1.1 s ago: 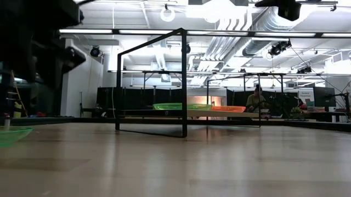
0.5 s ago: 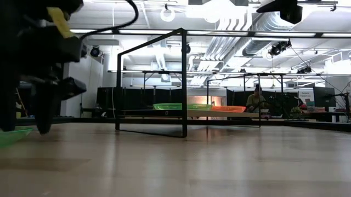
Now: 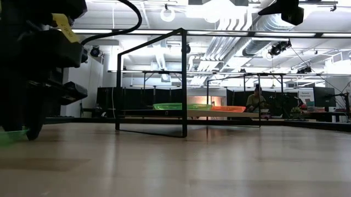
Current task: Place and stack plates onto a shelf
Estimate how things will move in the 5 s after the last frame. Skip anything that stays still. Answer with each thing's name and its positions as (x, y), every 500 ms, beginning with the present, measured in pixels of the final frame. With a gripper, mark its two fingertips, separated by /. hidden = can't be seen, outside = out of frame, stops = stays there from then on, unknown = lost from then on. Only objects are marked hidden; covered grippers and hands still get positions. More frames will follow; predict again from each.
translucent green plate: (0, 137) (7, 120) (63, 2) (173, 8) (192, 82) (186, 92) (183, 98) (183, 102) (183, 105) stops
robot's left gripper: (24, 140)/(9, 139) (26, 114)/(26, 114) (78, 6)/(78, 6) (163, 16)/(163, 16) (176, 77)/(176, 77) (172, 86)/(172, 86) (172, 86)/(172, 86) (170, 82)/(174, 79) (172, 14)/(173, 9) outside (108, 2)/(108, 2)
robot's right gripper: outside/(260, 13) outside/(261, 15) outside/(261, 16) outside/(261, 16) outside/(259, 18) (255, 0)/(258, 19) (255, 1)/(258, 20) (255, 0)/(258, 19) outside/(261, 11) outside/(257, 1) outside

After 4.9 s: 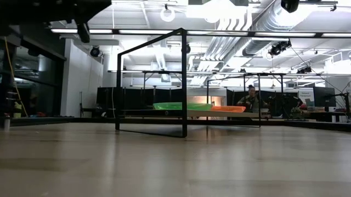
robot's left gripper: (112, 1)/(112, 1) (96, 13)/(96, 13) stops
robot's right gripper: outside outside outside outside (285, 7)/(285, 7) (273, 30)/(273, 30) (279, 52)/(279, 52) stops

